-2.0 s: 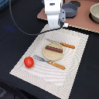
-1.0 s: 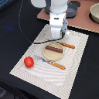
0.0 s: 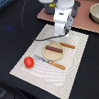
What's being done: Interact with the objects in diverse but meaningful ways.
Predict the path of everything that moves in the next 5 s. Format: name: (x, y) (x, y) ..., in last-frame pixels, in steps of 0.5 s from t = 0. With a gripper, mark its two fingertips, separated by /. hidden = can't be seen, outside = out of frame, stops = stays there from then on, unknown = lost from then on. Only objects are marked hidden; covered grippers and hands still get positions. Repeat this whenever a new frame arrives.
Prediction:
gripper: (61, 33)/(64, 24) (64, 22)/(67, 14) (63, 23)/(66, 14) (57, 31)/(61, 22) (49, 41)/(55, 31) (41, 48)/(49, 39) (34, 55)/(43, 45) (27, 57)/(41, 51) (23, 58)/(39, 54) (24, 60)/(39, 56) (23, 63)/(37, 60)

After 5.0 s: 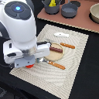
red tomato: (29, 62) (30, 62) (31, 63) (34, 62) (39, 61) (44, 61) (49, 65) (50, 70) (47, 73) (46, 72) (46, 72)
gripper: (23, 63)/(37, 60) (25, 64)/(35, 62) (26, 65)/(34, 63) (29, 65)/(39, 63) (34, 61)/(44, 59) (39, 62)/(50, 60) (44, 66)/(54, 66) (45, 70)/(55, 71) (40, 69)/(55, 70) (43, 66)/(61, 66) (49, 55)/(68, 54)

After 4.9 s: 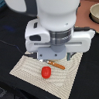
gripper: (48, 56)/(67, 56) (55, 48)/(73, 46) (61, 40)/(77, 34) (63, 35)/(75, 26) (59, 36)/(70, 28) (56, 40)/(63, 31) (55, 45)/(60, 35) (55, 48)/(60, 38) (54, 52)/(59, 41) (53, 54)/(58, 43) (52, 53)/(57, 44)

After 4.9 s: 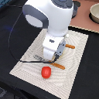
brown sausage: hidden hidden hidden hidden hidden (71, 10) (73, 2) hidden hidden hidden hidden
gripper: (52, 53)/(57, 44) (54, 50)/(55, 48) (54, 50)/(55, 48) (58, 47)/(59, 45) (64, 33)/(65, 30) (71, 12)/(71, 10) outside outside outside outside outside

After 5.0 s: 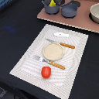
brown sausage: hidden hidden (69, 4) (70, 10) stops
gripper: outside outside (72, 2)/(72, 0) (72, 4)/(71, 1) (74, 4)/outside outside outside (84, 4)/outside (80, 12)/(81, 4) (75, 21)/(77, 13) (70, 32)/(72, 23)

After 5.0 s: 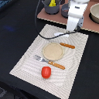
white toy knife: (61, 35) (61, 35) (61, 35) (61, 35) (61, 35) (62, 33) (68, 28) (71, 14) (72, 3) (70, 0) (69, 0)
gripper: (70, 32)/(72, 23) (67, 36)/(69, 28) (65, 37)/(68, 28) (64, 37)/(67, 29) (64, 37)/(66, 31) (64, 35)/(65, 33) (70, 29)/(71, 27) (76, 12)/(76, 10) (76, 1)/outside outside outside

